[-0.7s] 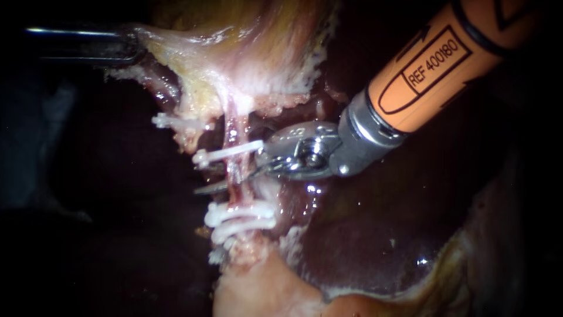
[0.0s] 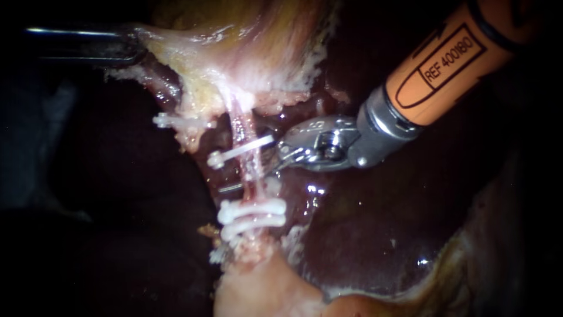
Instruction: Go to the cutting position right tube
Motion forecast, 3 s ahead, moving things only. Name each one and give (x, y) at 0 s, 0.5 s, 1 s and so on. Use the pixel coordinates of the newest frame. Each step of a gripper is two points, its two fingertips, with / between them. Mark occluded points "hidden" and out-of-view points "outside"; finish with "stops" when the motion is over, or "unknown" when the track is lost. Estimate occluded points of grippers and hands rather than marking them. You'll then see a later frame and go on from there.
pink tube with white clips: (250, 171) (246, 169) (242, 168) (240, 167) (238, 168) (234, 173) (231, 179)
right gripper: (219, 191)/(222, 188) (233, 189)/(233, 171) (247, 187)/(245, 155) (228, 188)/(228, 153) (199, 193)/(200, 157) (184, 203)/(183, 162) (176, 212)/(171, 167)

